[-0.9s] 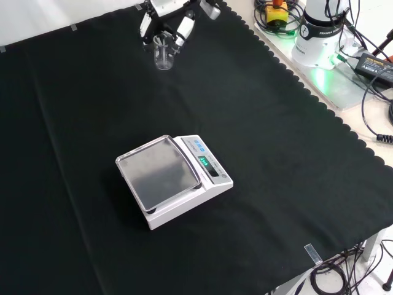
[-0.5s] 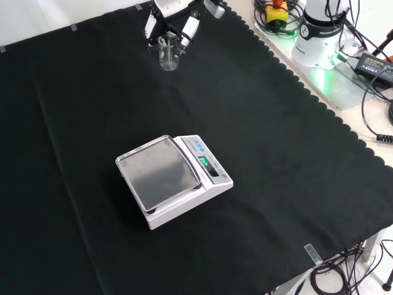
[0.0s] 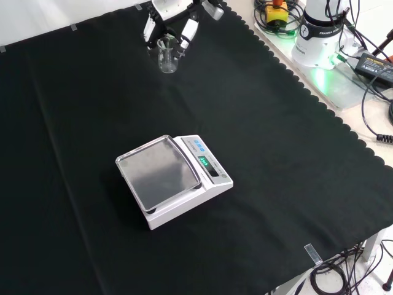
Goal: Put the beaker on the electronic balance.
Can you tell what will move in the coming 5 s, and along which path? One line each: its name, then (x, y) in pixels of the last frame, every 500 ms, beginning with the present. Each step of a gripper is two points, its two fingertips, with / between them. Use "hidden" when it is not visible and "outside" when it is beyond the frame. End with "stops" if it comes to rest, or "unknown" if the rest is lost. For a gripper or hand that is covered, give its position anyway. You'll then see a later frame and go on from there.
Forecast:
clear glass beaker: (168, 55) (156, 71) (151, 101) (154, 117) (157, 133) (159, 148) (156, 155) (154, 160) stops
robot gripper: (153, 56)/(176, 61) (141, 74)/(165, 77) (135, 104)/(160, 107) (139, 122)/(164, 122) (143, 139)/(168, 137) (145, 154)/(170, 151) (142, 161)/(166, 160) (140, 166)/(164, 165) (141, 168)/(164, 167) (142, 168)/(165, 168) (138, 170)/(168, 168)

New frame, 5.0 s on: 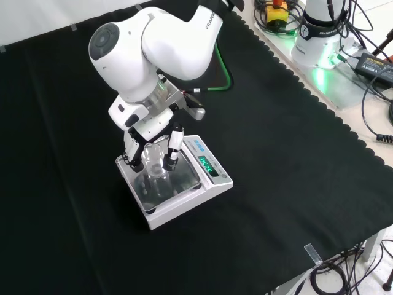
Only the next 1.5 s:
robot gripper: (138, 170)/(168, 168) (126, 168)/(173, 168) (127, 145)/(175, 148) (128, 122)/(178, 128)

